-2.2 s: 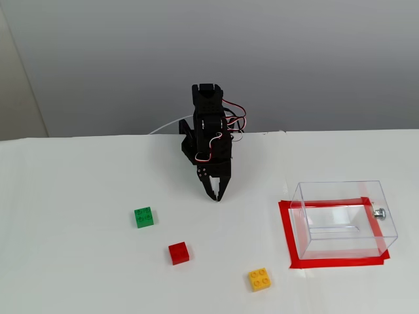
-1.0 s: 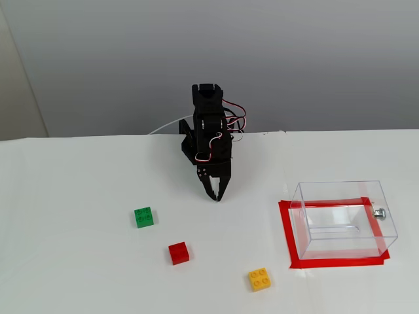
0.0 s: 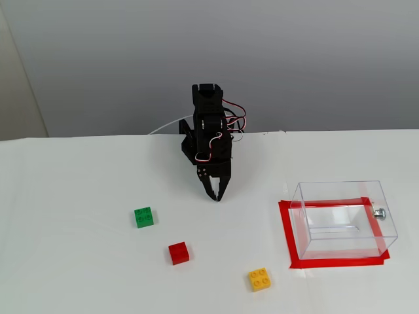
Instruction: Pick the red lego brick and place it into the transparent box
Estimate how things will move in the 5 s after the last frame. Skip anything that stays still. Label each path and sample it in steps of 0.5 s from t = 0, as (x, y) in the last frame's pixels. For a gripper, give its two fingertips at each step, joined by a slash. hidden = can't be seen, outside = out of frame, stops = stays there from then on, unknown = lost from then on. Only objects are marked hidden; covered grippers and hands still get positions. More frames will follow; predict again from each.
gripper: (216, 203)/(216, 203) (216, 203)/(216, 203) (216, 203)/(216, 203) (217, 207)/(217, 207) (219, 206)/(219, 206) (213, 207)/(213, 207) (187, 225)/(187, 225) (186, 237)/(186, 237) (180, 244)/(180, 244) (184, 246)/(160, 247) (194, 244)/(169, 246)

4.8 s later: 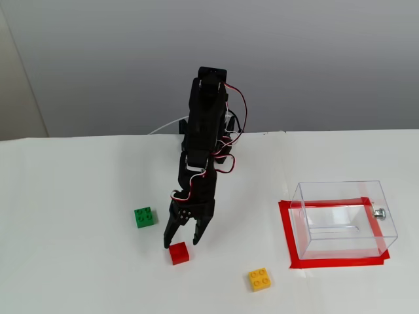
gripper: (193, 247)/(168, 249) (195, 243)/(164, 246) (195, 243)/(159, 248) (194, 250)/(157, 254) (193, 253)/(156, 257) (193, 252)/(156, 257) (192, 255)/(156, 262) (192, 255)/(157, 262) (192, 253)/(171, 258) (192, 253)/(177, 256) (190, 255)/(175, 256)

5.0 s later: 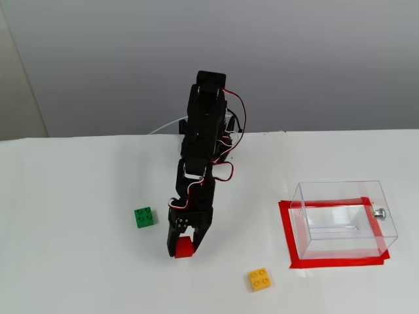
red lego brick: (184, 247) (202, 234) (235, 221) (275, 206) (316, 190) (340, 192) (355, 195) (355, 195) (335, 226) (344, 239) (344, 239)
gripper: (190, 255)/(175, 256) (209, 243)/(192, 243) (244, 230)/(226, 233) (292, 212)/(278, 219) (327, 186)/(319, 196) (345, 189)/(339, 200) (359, 188)/(355, 200) (359, 188)/(355, 200) (359, 187)/(349, 212) (348, 192)/(346, 195) (327, 191)/(327, 191)

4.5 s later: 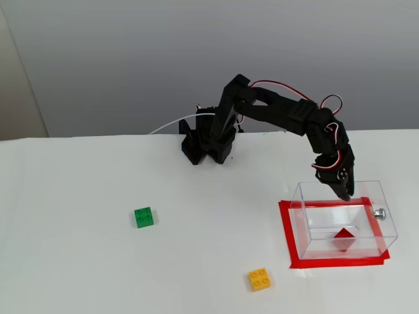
gripper: (348, 192)/(346, 195) (327, 191)/(327, 191) (266, 178)/(266, 178) (231, 184)/(231, 184) (226, 188)/(226, 188) (226, 198)/(226, 198) (223, 208)/(223, 208) (221, 208)/(221, 208) (219, 202)/(219, 202) stops

